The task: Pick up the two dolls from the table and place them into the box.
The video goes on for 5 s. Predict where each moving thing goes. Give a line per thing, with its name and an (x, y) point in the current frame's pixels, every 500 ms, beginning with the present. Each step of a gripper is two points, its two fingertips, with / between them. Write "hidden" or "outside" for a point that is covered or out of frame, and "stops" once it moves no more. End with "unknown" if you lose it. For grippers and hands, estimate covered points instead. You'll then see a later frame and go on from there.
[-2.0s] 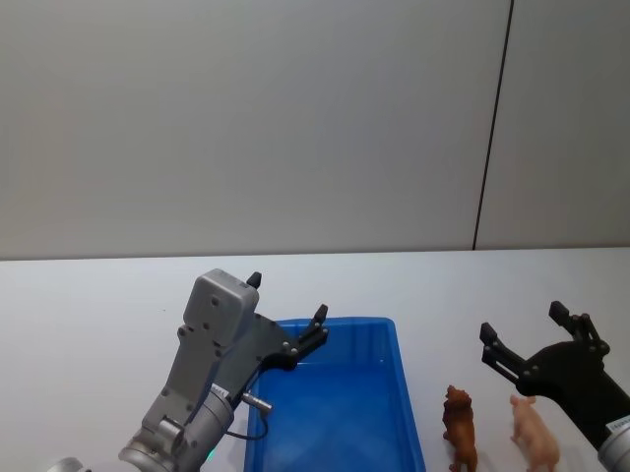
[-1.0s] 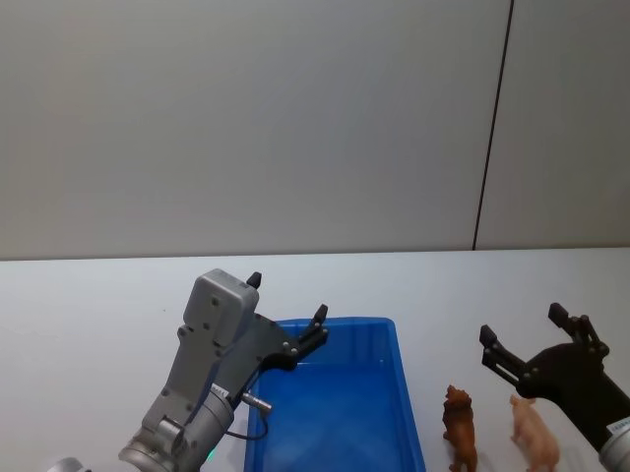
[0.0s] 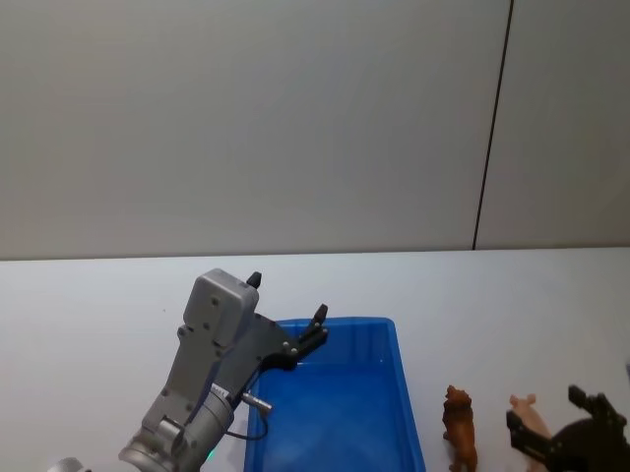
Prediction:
pink toy pig: (534, 434) (534, 433) (533, 423) (531, 398) (490, 333) (422, 308) (355, 434) (330, 453) stops
robot's right gripper: (509, 415)/(568, 390) (508, 452)/(561, 429) (515, 450)/(546, 437) (523, 415)/(545, 406) (483, 351)/(505, 339) (417, 329)/(436, 315) (366, 355)/(405, 325) (370, 360)/(418, 324) (409, 379)/(459, 345) (437, 424)/(489, 391) (449, 452)/(496, 426)

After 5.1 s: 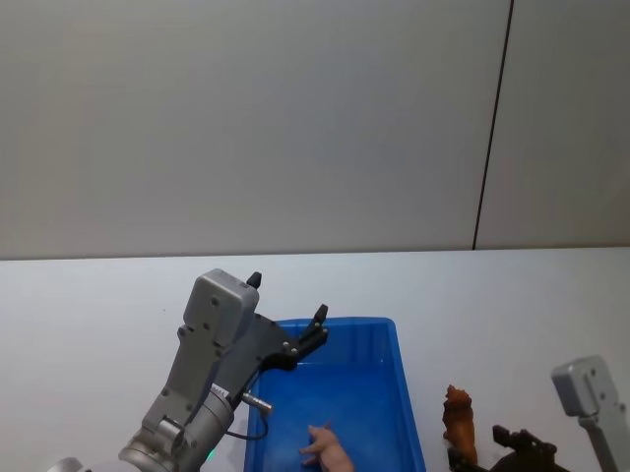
brown toy lion: (460, 429) (463, 428) (462, 387) (417, 397) (372, 407) (360, 412) (355, 417) (350, 421) stops
robot's left gripper: (256, 277)/(319, 308) (256, 277)/(319, 308) (256, 277)/(319, 308) (256, 277)/(319, 308) (256, 277)/(319, 308) (256, 277)/(319, 308) (256, 277)/(319, 308) (237, 289)/(301, 319) (177, 346)/(245, 372) (153, 402)/(219, 424) (152, 439)/(215, 460)
robot's right gripper: (450, 455)/(493, 432) (460, 454)/(480, 444) (462, 417)/(478, 409) (425, 352)/(440, 343) (352, 348)/(377, 331) (339, 358)/(383, 324) (389, 368)/(437, 331) (413, 374)/(461, 336) (420, 376)/(468, 338) stops

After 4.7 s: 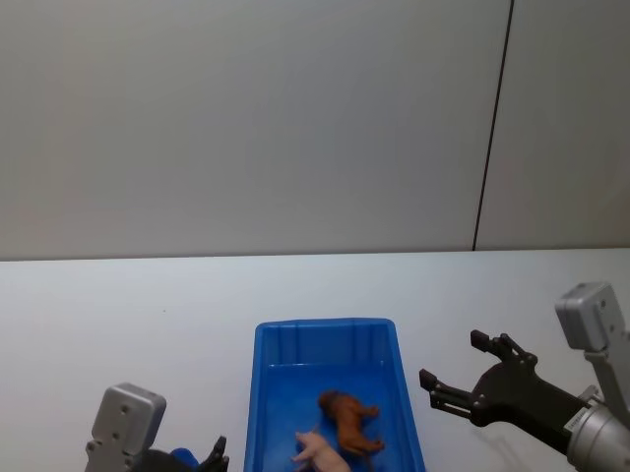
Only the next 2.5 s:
rounded blue toy: (179, 469) (179, 469) (192, 449) (226, 397) (259, 346) hidden
robot's left gripper: (153, 420)/(217, 442) (151, 447)/(213, 468) (157, 455)/(195, 468) (178, 406)/(207, 418) (248, 329)/(277, 344) (292, 293)/(346, 328)

